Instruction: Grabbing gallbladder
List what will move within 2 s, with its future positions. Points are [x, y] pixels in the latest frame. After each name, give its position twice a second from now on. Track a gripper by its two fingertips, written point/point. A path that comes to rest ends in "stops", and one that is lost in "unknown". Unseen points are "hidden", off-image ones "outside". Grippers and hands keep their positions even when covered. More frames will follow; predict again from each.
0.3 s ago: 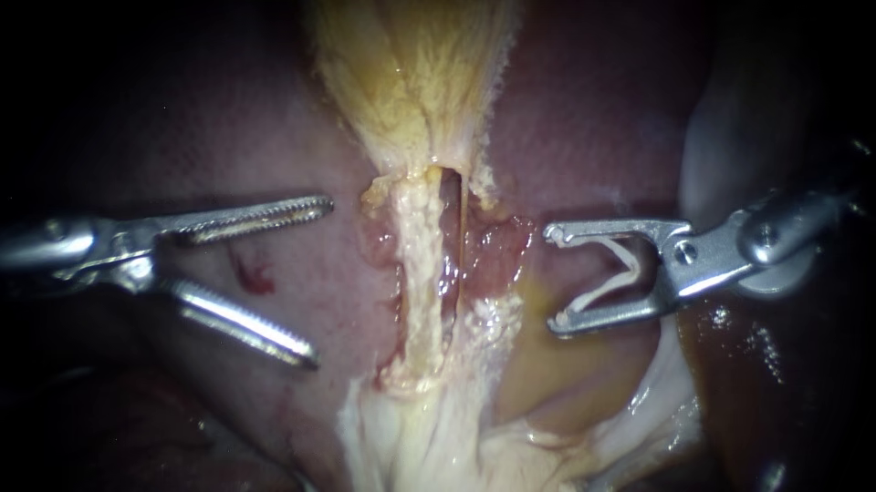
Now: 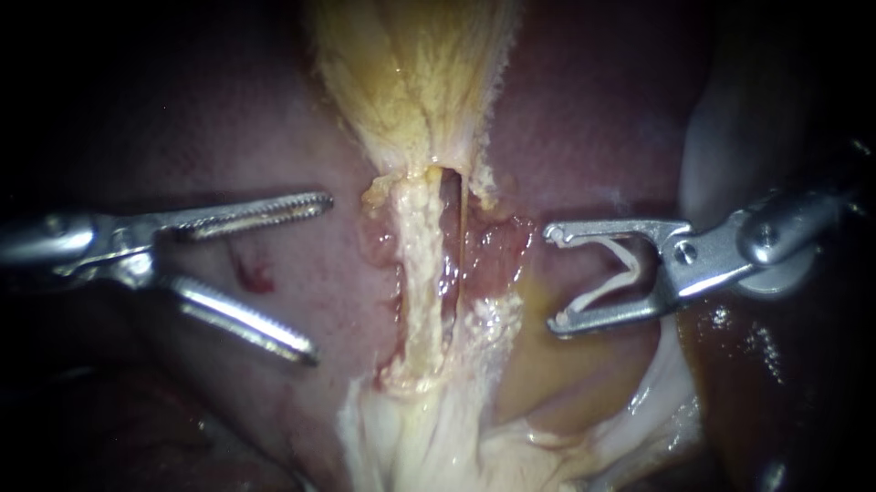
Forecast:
left gripper: [330, 201]/[313, 358] [367, 167]/[361, 313] [379, 174]/[375, 272] [392, 180]/[389, 232] [400, 184]/[397, 208]

